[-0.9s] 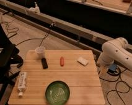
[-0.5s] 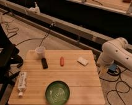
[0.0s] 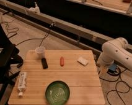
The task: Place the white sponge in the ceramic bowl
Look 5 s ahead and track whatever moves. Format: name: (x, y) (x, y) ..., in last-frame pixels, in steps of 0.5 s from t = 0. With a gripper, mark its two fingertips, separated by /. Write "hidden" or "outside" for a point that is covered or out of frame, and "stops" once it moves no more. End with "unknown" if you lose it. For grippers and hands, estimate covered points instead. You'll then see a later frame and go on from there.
robot's right gripper: (102, 75)/(99, 63) (101, 69)/(99, 57) (89, 64)/(89, 52) (84, 62)/(85, 52) (85, 62)/(85, 52) (87, 63)/(89, 54) (86, 65)/(88, 56) (82, 65)/(85, 58) (82, 65)/(85, 58) (83, 66)/(86, 59) (84, 66)/(85, 61)

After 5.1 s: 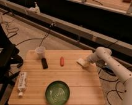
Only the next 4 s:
white sponge: (82, 63) (82, 63) (79, 59) (75, 69) (76, 79) (75, 79) (68, 81) (58, 88) (52, 93)
robot's right gripper: (84, 65)/(85, 62) (84, 64)/(85, 63) (82, 61)/(82, 59) (78, 68)/(77, 66) (80, 81)/(79, 79) (80, 81)/(79, 79) (73, 83)/(72, 80) (64, 90)/(61, 84) (60, 98)/(52, 86)

